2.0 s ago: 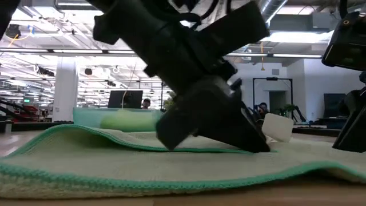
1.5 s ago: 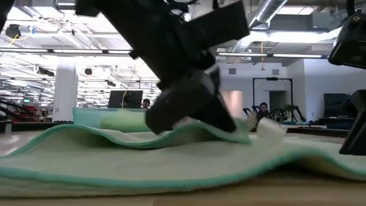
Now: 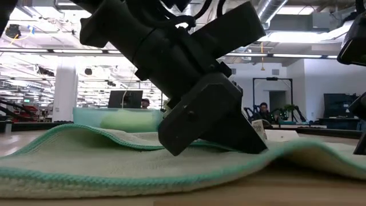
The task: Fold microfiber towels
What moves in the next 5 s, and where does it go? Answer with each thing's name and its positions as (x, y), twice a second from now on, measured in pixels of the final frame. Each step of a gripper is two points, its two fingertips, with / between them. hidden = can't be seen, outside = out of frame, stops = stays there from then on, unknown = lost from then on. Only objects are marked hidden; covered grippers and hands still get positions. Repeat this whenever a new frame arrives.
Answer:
light green microfiber towel: (182, 157) (180, 151) (182, 145) (186, 153) (186, 153) (186, 153) (186, 153) (185, 153) (170, 138) (175, 111) (193, 96)
robot's left gripper: (258, 150)/(261, 156) (230, 115)/(230, 115) (136, 79)/(136, 79) (109, 95)/(112, 105) (124, 127)/(118, 137) outside (3, 146)/outside outside outside outside outside
robot's right gripper: outside/(364, 164) outside outside outside/(360, 161) (365, 95)/(354, 106) outside outside outside outside outside outside

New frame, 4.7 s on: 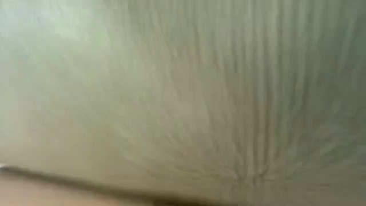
light green microfiber towel: (183, 97) (200, 94) (205, 80) (190, 108) (199, 134) (198, 128) (195, 123) (196, 129) (199, 131) (197, 132) (196, 138)
robot's left gripper: outside outside outside outside (125, 82)/(125, 82) (93, 58)/(93, 58) (40, 75)/(40, 75) (32, 106)/(32, 106) (120, 73)/(120, 73) (109, 85)/(109, 85) (57, 113)/(57, 113)
robot's right gripper: outside outside outside outside (299, 85)/(299, 85) (320, 79)/(320, 79) outside/(365, 69) outside (292, 75)/(292, 75) (288, 92)/(288, 92) (357, 112)/(356, 112)

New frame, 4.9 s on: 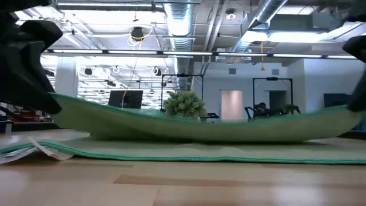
light green microfiber towel: (197, 137) (192, 140) (192, 142) (193, 143) (194, 144) (193, 145) (192, 145) stops
robot's left gripper: (61, 111)/(61, 111) (29, 126)/(29, 126) (23, 131)/(23, 131) (25, 124)/(25, 124) (32, 111)/(32, 111) (15, 126)/(15, 126) (18, 126)/(18, 126) (1, 119)/outside (79, 120)/(70, 123) (116, 122)/(115, 123) (147, 140)/(147, 140)
robot's right gripper: (349, 109)/(348, 109) outside outside outside outside outside outside outside outside outside outside

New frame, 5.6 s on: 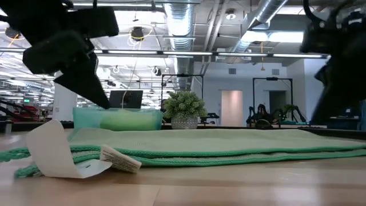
light green microfiber towel: (189, 145) (205, 145) (222, 144) (243, 144) (266, 145) (289, 145) (292, 148) (295, 152) stops
robot's left gripper: (108, 108)/(108, 109) (102, 144)/(102, 145) (110, 109)/(110, 110) (108, 138)/(108, 138) (171, 118)/(171, 119) (210, 97)/(210, 97) (220, 126)/(221, 127) (262, 108)/(264, 108) (218, 110)/(218, 111) (213, 141)/(213, 142) (211, 161)/(207, 166)
robot's right gripper: (318, 123)/(318, 123) (303, 157)/(303, 157) (268, 112)/(269, 112) (273, 144)/(273, 144) (258, 108)/(258, 109) (280, 119)/(280, 119) (325, 140)/(317, 140) outside outside/(365, 128) outside outside

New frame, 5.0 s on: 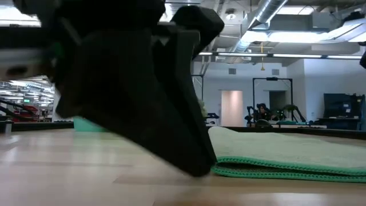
light green microfiber towel: (295, 152) (295, 153) (296, 153) (297, 153) (297, 154) (301, 139) (306, 119) (306, 116) (306, 110) (299, 122) (297, 123)
robot's left gripper: (211, 161)/(207, 166) (233, 164)/(213, 199) (227, 161)/(209, 191) (224, 146)/(208, 174) (226, 172)/(223, 177) (225, 176)/(225, 177) (264, 70)/(264, 70) (245, 94)/(245, 94) (246, 45)/(246, 45) (236, 104)/(236, 104) (236, 83)/(236, 83)
robot's right gripper: outside outside outside outside outside outside outside outside outside (331, 90)/(331, 90) (343, 99)/(343, 99)

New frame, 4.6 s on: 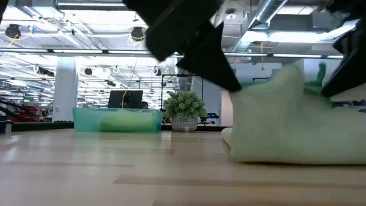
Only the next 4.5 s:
light green microfiber towel: (297, 125) (297, 123) (292, 125) (290, 131) (289, 133) (288, 134) (287, 136) (286, 136) (289, 139) (303, 145)
robot's left gripper: (237, 93)/(237, 93) (237, 77)/(237, 77) (226, 94)/(226, 94) (230, 103)/(230, 103) (220, 119)/(220, 119) (216, 115)/(218, 117) (231, 115)/(235, 118) (234, 126)/(236, 127) (244, 132)/(245, 134) (244, 111)/(245, 111)
robot's right gripper: (324, 94)/(324, 94) (342, 91)/(342, 91) (308, 90)/(308, 90) (304, 113)/(304, 113) (290, 113)/(290, 113) (288, 113)/(292, 107) (291, 107)/(289, 105) (343, 135)/(340, 135) (314, 138)/(314, 137) outside

